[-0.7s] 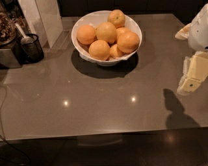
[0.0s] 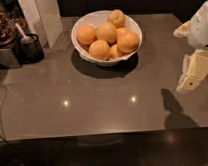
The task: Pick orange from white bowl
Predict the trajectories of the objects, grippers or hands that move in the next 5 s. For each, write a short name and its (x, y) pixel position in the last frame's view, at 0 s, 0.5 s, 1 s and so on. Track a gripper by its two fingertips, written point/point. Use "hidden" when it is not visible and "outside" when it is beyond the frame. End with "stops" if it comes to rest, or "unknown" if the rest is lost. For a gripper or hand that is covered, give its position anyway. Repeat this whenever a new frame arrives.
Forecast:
robot gripper: (180, 91)/(174, 34) (168, 78)/(159, 22) (156, 65)/(145, 11) (147, 53)/(136, 3) (145, 44)/(136, 1) (141, 40)/(134, 1) (133, 44)/(127, 6) (126, 50)/(122, 12) (127, 55)/(124, 18) (130, 58)/(127, 22) (127, 56)/(125, 28)

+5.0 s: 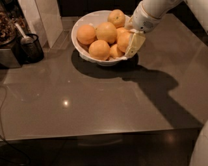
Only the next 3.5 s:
orange: (128, 42) (128, 42) (128, 42) (128, 41) (132, 40) (137, 36) (142, 28) (145, 23)
robot gripper: (127, 56)/(125, 28) (126, 53)/(124, 31) (125, 51)/(124, 32) (126, 50)/(125, 31) (131, 49)/(128, 29) (138, 45)/(132, 25) (143, 39)/(136, 16) (147, 34)/(138, 10)

